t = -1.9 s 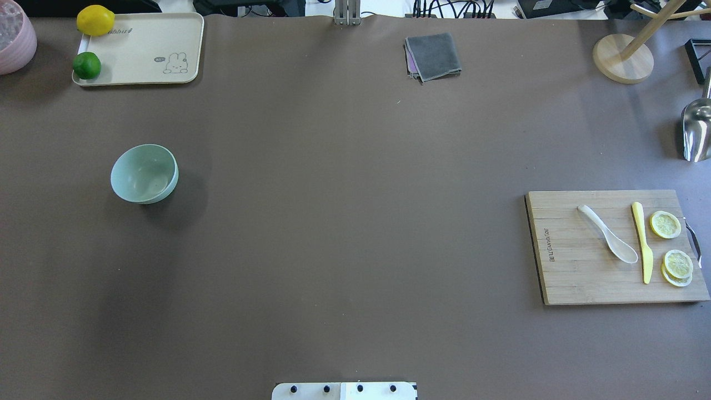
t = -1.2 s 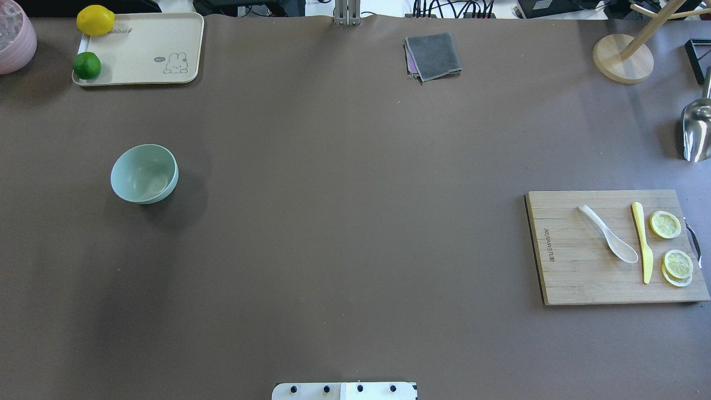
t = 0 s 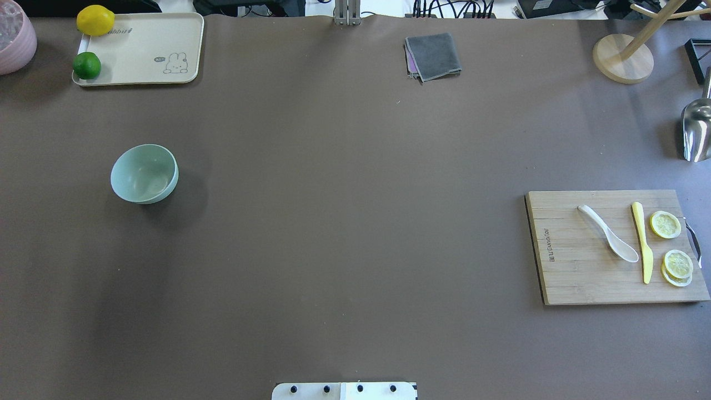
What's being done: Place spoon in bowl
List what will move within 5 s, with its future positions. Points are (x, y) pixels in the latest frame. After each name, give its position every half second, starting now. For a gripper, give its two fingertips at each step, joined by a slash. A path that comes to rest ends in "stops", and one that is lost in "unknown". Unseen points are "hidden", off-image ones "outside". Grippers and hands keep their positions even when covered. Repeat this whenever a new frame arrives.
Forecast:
mint green bowl: (144, 174) (144, 174) (144, 174) (144, 174) (144, 174) (146, 172) (153, 164) (197, 133) (293, 148) (328, 161) (337, 174)
robot's left gripper: outside outside outside (17, 136)/(54, 139) (107, 163)/(140, 160) (126, 176)/(151, 174) (133, 174)/(135, 174) (173, 145)/(175, 144) (273, 159)/(275, 158) (309, 178)/(311, 177) (305, 181)/(314, 178)
robot's right gripper: outside outside outside outside outside outside outside outside outside outside (631, 188)/(665, 182)

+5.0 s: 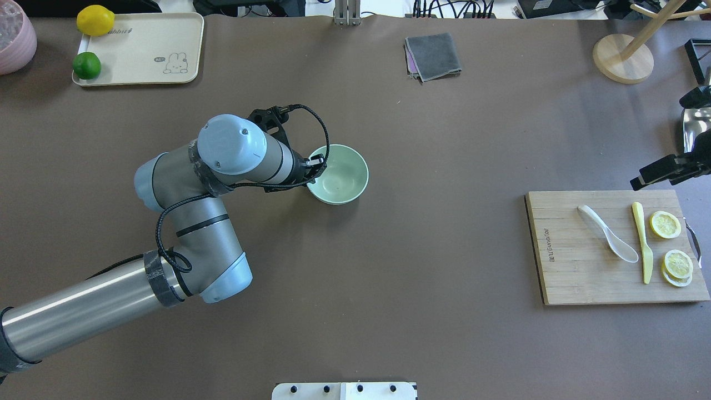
white ceramic spoon: (611, 237) (611, 237) (611, 237) (611, 237) (611, 237) (609, 234) (598, 221) (556, 206) (470, 201) (382, 184) (348, 169)
robot's left gripper: (306, 181)/(312, 178) (291, 182)/(327, 168) (273, 160)/(314, 146) (269, 156)/(311, 144) (268, 155)/(310, 143) (266, 151)/(308, 140) (243, 136)/(286, 131) (155, 103)/(197, 109) (88, 85)/(133, 88) (25, 86)/(73, 87) outside/(47, 95)
robot's right gripper: (633, 186)/(668, 181) (605, 204)/(638, 195) (582, 221)/(615, 205) (583, 227)/(613, 210) (586, 229)/(610, 216) (592, 226)/(600, 222) (588, 210)/(594, 208) (545, 189)/(552, 187) (460, 186)/(467, 185) (369, 163)/(378, 163) (342, 151)/(350, 152)

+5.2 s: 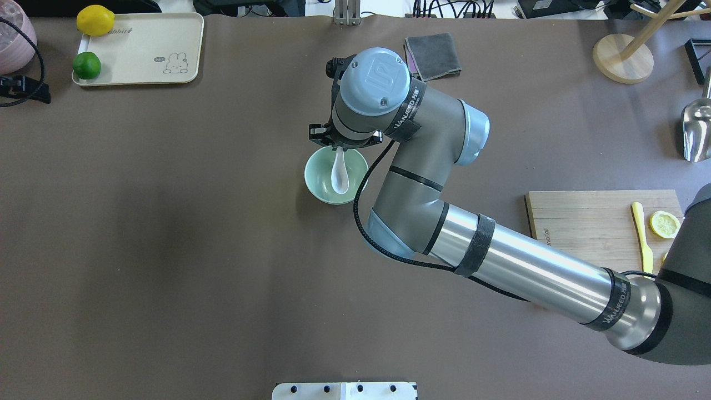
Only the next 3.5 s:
robot's left gripper: outside/(45, 98) outside/(44, 100) outside/(45, 100) outside/(42, 99) outside/(2, 101) outside outside outside
robot's right gripper: (335, 146)/(343, 146) (330, 148)/(338, 148) (327, 151)/(341, 151) (350, 142)/(390, 140) (438, 115)/(477, 111) (608, 103)/(648, 94) outside outside

